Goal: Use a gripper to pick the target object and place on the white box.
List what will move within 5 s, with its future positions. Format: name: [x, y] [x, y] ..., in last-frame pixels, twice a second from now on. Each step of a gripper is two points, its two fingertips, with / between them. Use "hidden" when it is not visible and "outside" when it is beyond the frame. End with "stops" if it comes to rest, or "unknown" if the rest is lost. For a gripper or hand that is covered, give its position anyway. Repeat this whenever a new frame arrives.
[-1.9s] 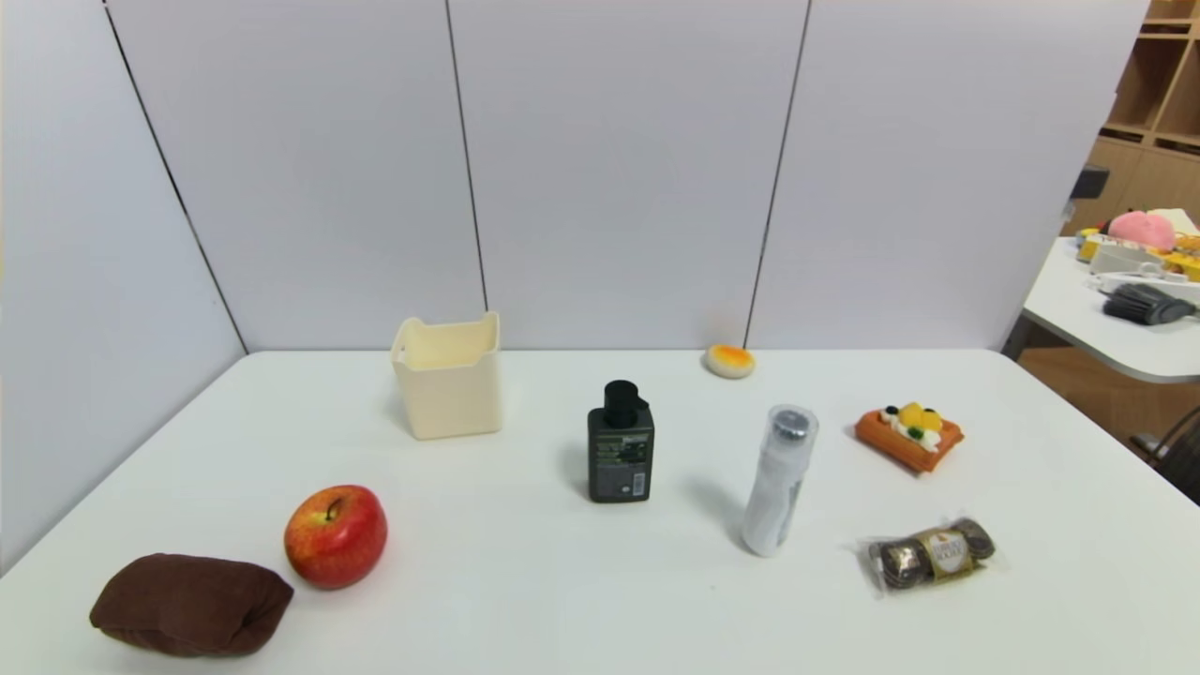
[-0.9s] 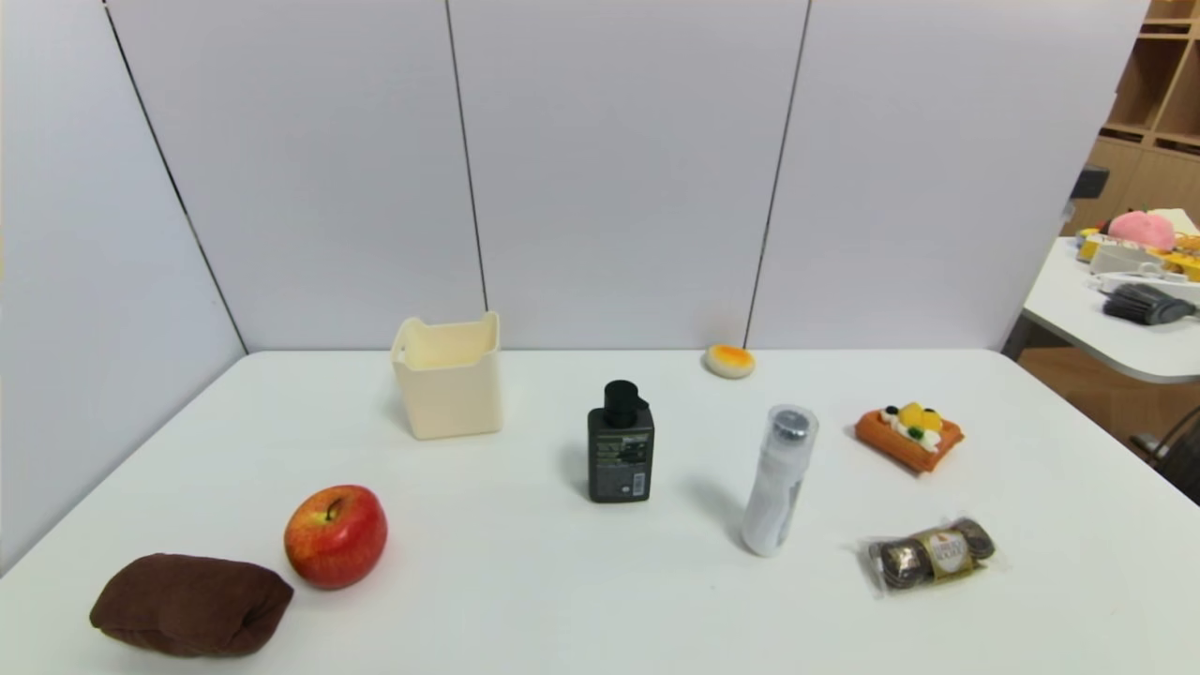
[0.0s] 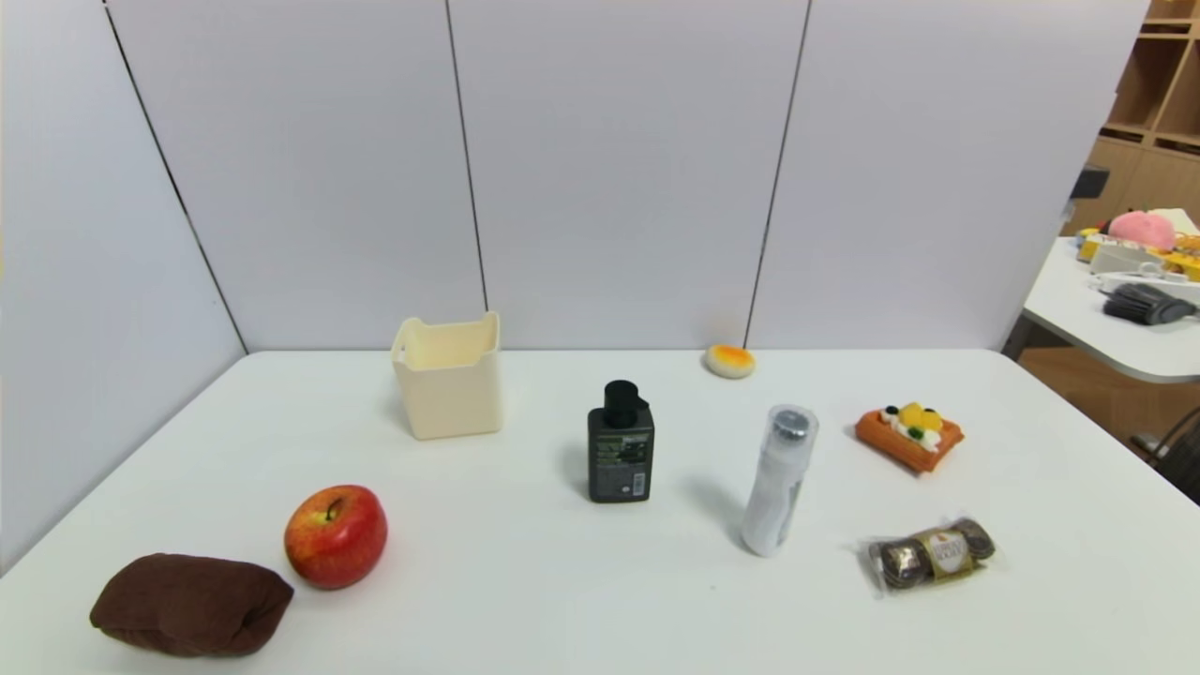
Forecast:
robot's left gripper: outside [134, 538]/[222, 643] [366, 475]/[417, 578] [512, 444]/[562, 530] [576, 441]/[635, 511] [577, 440]/[641, 503] [594, 421]/[658, 477] [603, 427]/[666, 482] [609, 431]/[669, 486] [626, 449]/[650, 471] [624, 441]/[646, 461]

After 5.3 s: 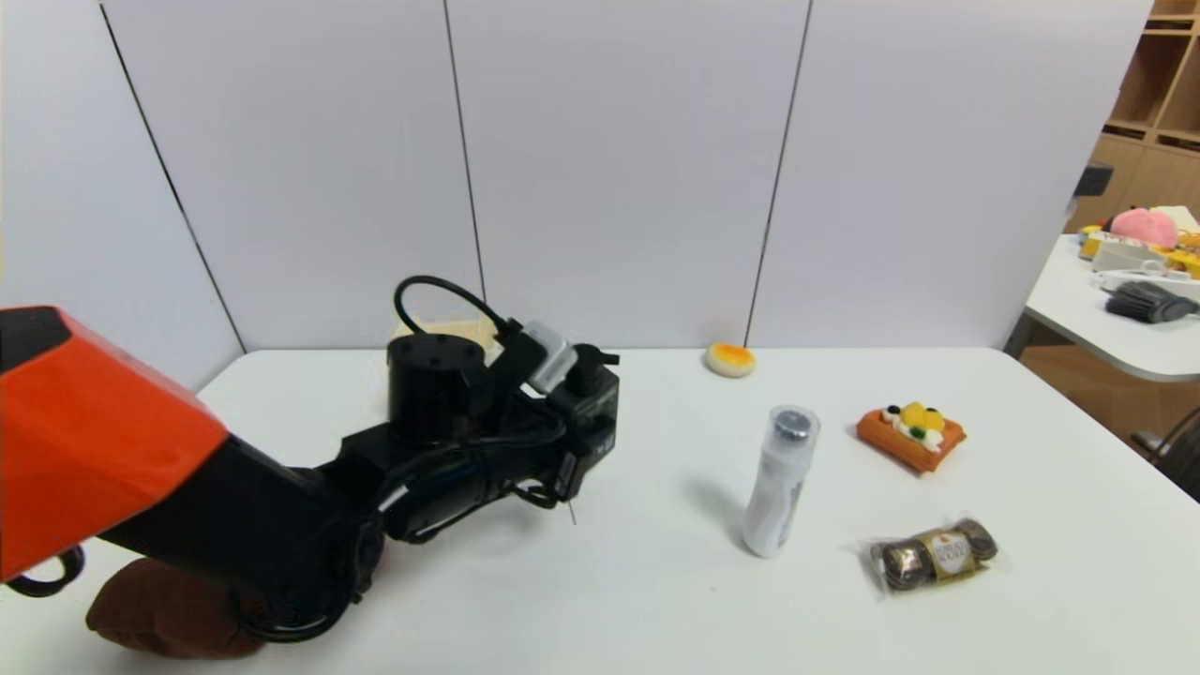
dark green bottle with black cap: [583, 409] [470, 316] [416, 275] [445, 296] [454, 318] [455, 340] [454, 362] stops
robot's left gripper: [587, 402]/[610, 420] [467, 299]/[493, 311] [420, 264]/[446, 272] [449, 290]/[472, 297] [457, 313]/[479, 320] [450, 312]/[489, 325] [421, 267]/[481, 284] [314, 223]/[402, 249] [67, 365]/[189, 424] outside/[127, 659] outside

